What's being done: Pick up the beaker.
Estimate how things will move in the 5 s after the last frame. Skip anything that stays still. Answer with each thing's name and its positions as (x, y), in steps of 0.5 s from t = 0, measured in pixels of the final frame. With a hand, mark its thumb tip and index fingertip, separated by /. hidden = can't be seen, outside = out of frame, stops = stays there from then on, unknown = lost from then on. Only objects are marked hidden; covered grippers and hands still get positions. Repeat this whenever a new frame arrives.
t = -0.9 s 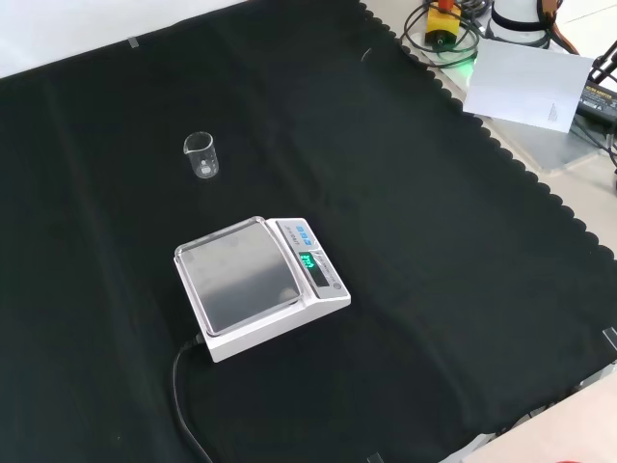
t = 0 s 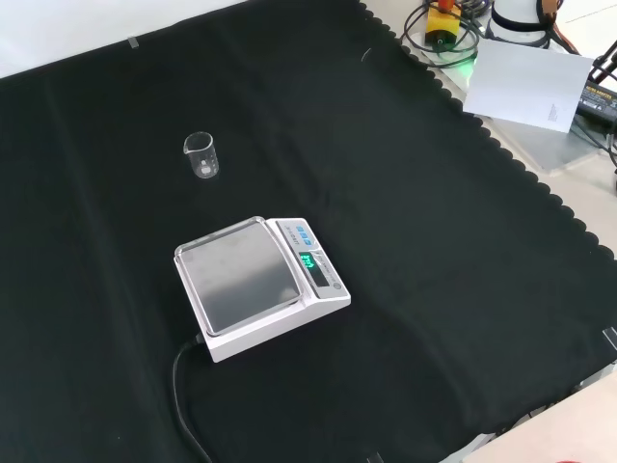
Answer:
robot hand: outside outside (308, 20)/(251, 11) (271, 51)/(212, 41) (254, 77)/(176, 60) (246, 101)/(173, 91) (242, 121)/(175, 117) (240, 134)/(172, 133) (241, 147)/(169, 150) (241, 147)/(177, 153) (242, 147)/(185, 155)

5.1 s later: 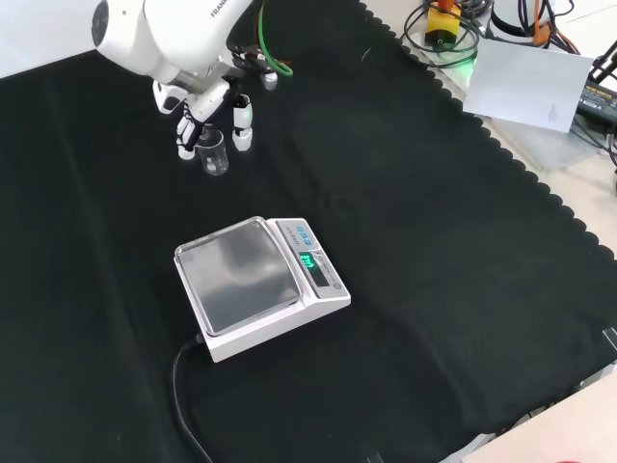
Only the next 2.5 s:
small glass beaker: (212, 152) (211, 151) (210, 144) (210, 123) (204, 84) (200, 51)
robot hand: (242, 147)/(187, 155) (230, 144)/(193, 154) (229, 137)/(192, 148) (229, 116)/(190, 130) (225, 76)/(183, 90) (224, 41)/(179, 55)

